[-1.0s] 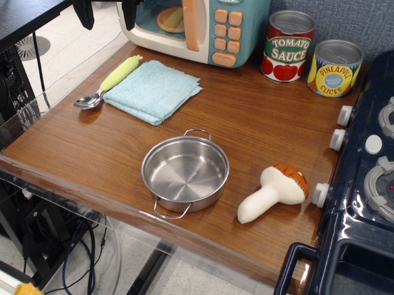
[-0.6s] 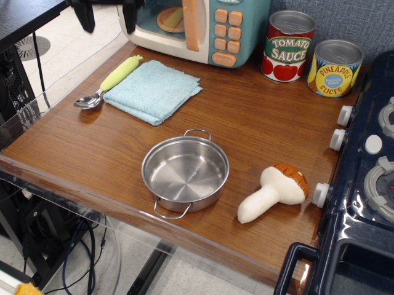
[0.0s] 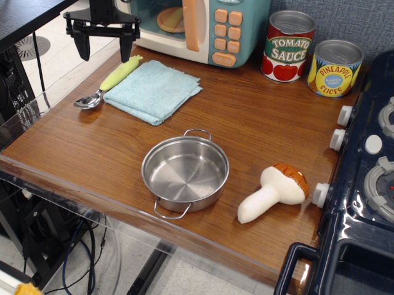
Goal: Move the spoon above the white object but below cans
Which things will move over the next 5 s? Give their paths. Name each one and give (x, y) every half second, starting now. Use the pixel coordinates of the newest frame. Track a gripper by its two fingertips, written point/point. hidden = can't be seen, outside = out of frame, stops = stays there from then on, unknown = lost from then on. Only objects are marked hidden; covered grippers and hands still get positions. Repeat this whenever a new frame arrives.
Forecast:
green-handled spoon: (109, 82) (109, 82) (110, 82) (110, 82) (111, 82) (114, 56) (121, 38) (192, 43) (265, 73) (285, 102) (280, 125)
black robot gripper: (86, 60)/(125, 62) (93, 69)/(131, 71) (99, 76)/(135, 79) (102, 76)/(130, 78) (105, 76)/(125, 77) (107, 47)/(128, 49) (114, 27)/(136, 29) (185, 32)/(208, 35) (256, 60)/(282, 63) (276, 90)/(299, 94) (271, 114)/(292, 118)

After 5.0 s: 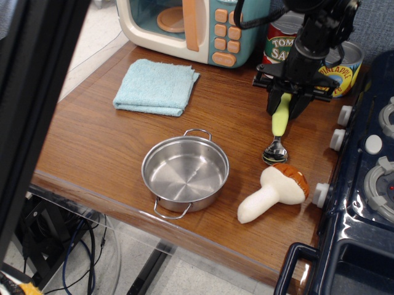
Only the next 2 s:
black robot gripper: (271, 114)/(292, 118) (261, 113)/(293, 121) (257, 113)/(297, 122) (253, 79)/(297, 84) (251, 58)/(297, 61)

